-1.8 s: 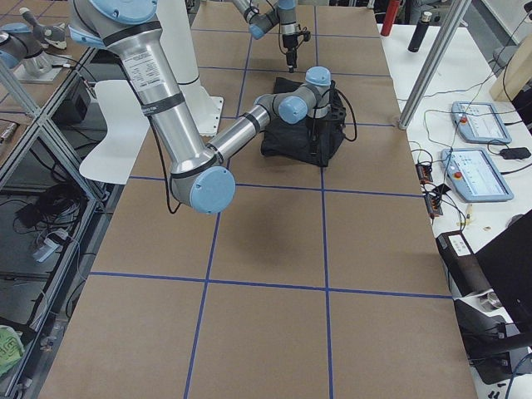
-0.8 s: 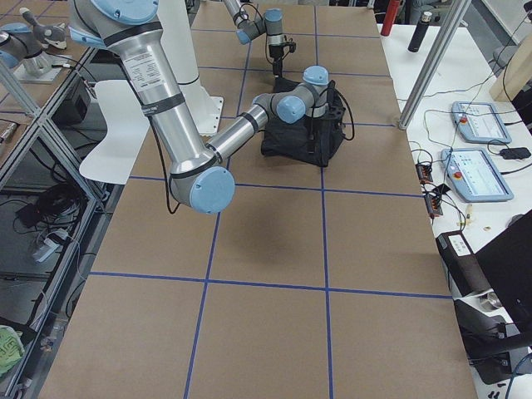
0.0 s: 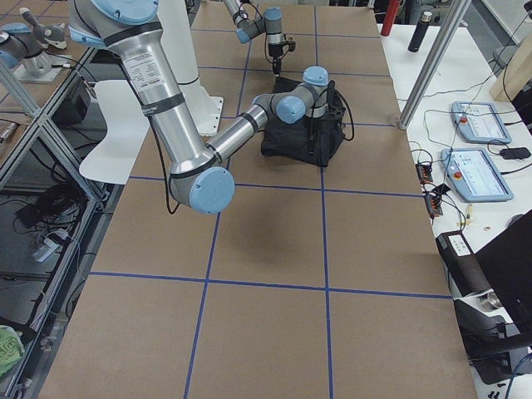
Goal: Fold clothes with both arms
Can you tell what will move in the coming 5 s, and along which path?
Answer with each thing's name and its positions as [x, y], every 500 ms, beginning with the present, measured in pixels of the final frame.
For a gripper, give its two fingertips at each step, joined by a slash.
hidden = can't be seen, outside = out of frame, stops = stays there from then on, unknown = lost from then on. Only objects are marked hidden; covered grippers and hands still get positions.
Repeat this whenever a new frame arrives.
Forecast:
black garment: [303, 123] [301, 119] [312, 110] [324, 100] [327, 96] stops
robot's left gripper: [278, 82]/[278, 82] [284, 76]/[284, 76] [315, 66]/[315, 67] [349, 68]/[348, 68] [360, 63]/[358, 67] [354, 49]/[348, 57] [348, 47]/[342, 54] stops
robot's right gripper: [313, 139]/[311, 155] [309, 136]/[307, 151] [306, 133]/[304, 148] [304, 132]/[303, 147] [303, 132]/[301, 148] [299, 128]/[296, 142] [303, 119]/[297, 132] [296, 115]/[289, 128] [292, 115]/[286, 126] stops

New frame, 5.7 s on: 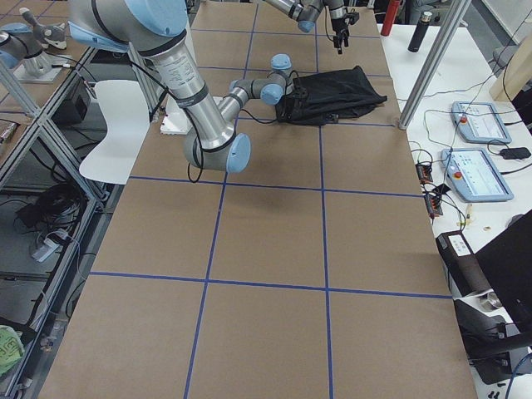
black garment: [327, 96] [327, 96] [327, 96] [327, 96] [327, 96] [327, 96] [327, 97] [321, 99] [315, 100] stops
robot's right gripper: [289, 120]/[289, 120] [291, 121]/[290, 122] [293, 117]/[289, 126] [293, 115]/[287, 127] [292, 117]/[288, 126] [292, 118]/[289, 125] [291, 121]/[291, 121] [285, 116]/[284, 116] [268, 114]/[268, 114] [273, 110]/[270, 116] [273, 102]/[273, 114]

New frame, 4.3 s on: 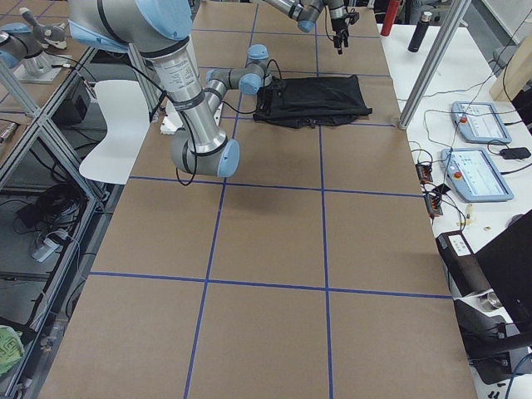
robot's right gripper: [269, 113]/[268, 115] [274, 103]/[272, 115] [269, 102]/[272, 111] [269, 103]/[273, 108] [274, 107]/[276, 109] [274, 107]/[276, 108] [274, 107]/[275, 107] [277, 106]/[277, 106] [279, 116]/[279, 116] [265, 123]/[265, 123] [266, 119]/[267, 126]

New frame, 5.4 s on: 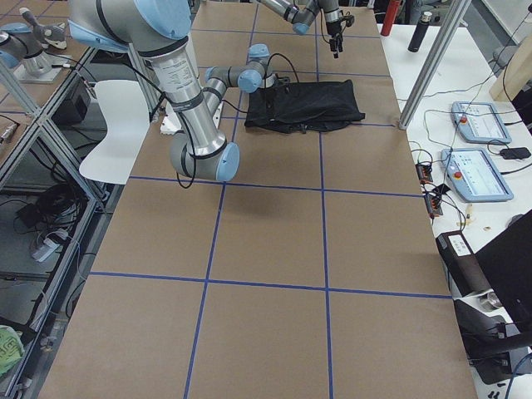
robot's left gripper: [339, 53]/[335, 59] [310, 59]/[308, 62] [280, 68]/[280, 70] [258, 78]/[262, 79] [250, 82]/[255, 83] [252, 85]/[254, 86] stops

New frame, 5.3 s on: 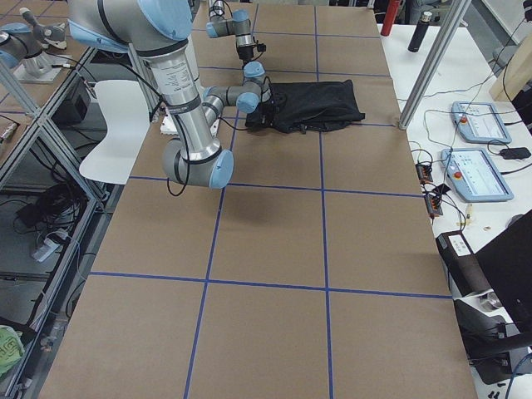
black garment: [303, 106] [296, 108] [289, 110] [281, 112] [283, 113] [288, 113] [293, 114] [297, 114] [302, 115] [306, 116] [307, 117]
robot's left gripper: [250, 86]/[251, 86] [250, 86]/[250, 86] [242, 82]/[242, 82] [232, 74]/[232, 73] [239, 65]/[239, 65] [252, 65]/[252, 65] [270, 69]/[270, 69] [290, 75]/[290, 75] [306, 79]/[307, 79] [318, 82]/[318, 83] [321, 84]/[322, 86]
robot's right gripper: [273, 125]/[272, 128] [272, 123]/[272, 124] [256, 122]/[256, 123] [241, 116]/[241, 117] [249, 116]/[249, 116] [260, 117]/[260, 117] [277, 115]/[277, 115] [294, 116]/[294, 117] [307, 119]/[307, 120] [315, 126]/[315, 126] [321, 130]/[321, 130]

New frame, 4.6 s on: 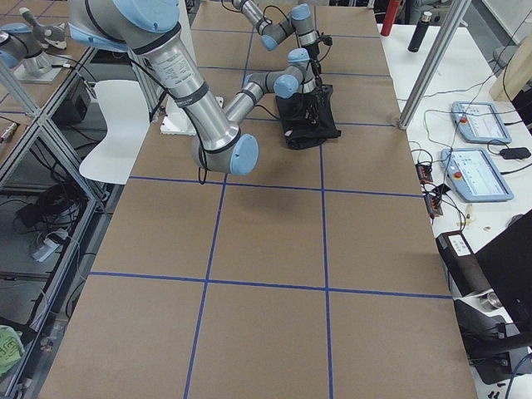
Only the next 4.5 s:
black garment: [307, 116] [308, 117] [308, 119] [309, 120] [309, 120] [309, 120] [312, 121] [319, 124] [326, 126] [330, 128]
robot's left gripper: [319, 83]/[319, 83] [321, 83]/[323, 85] [322, 71]/[324, 75] [319, 68]/[320, 72] [319, 67]/[320, 71] [319, 67]/[320, 71] [318, 66]/[319, 69] [316, 64]/[317, 67] stops
robot's right gripper: [316, 126]/[315, 127] [322, 131]/[322, 131] [329, 113]/[324, 124] [310, 95]/[304, 107] [298, 101]/[295, 106] [305, 107]/[305, 107] [323, 118]/[323, 118] [345, 123]/[345, 123] [351, 121]/[351, 121] [354, 122]/[354, 122]

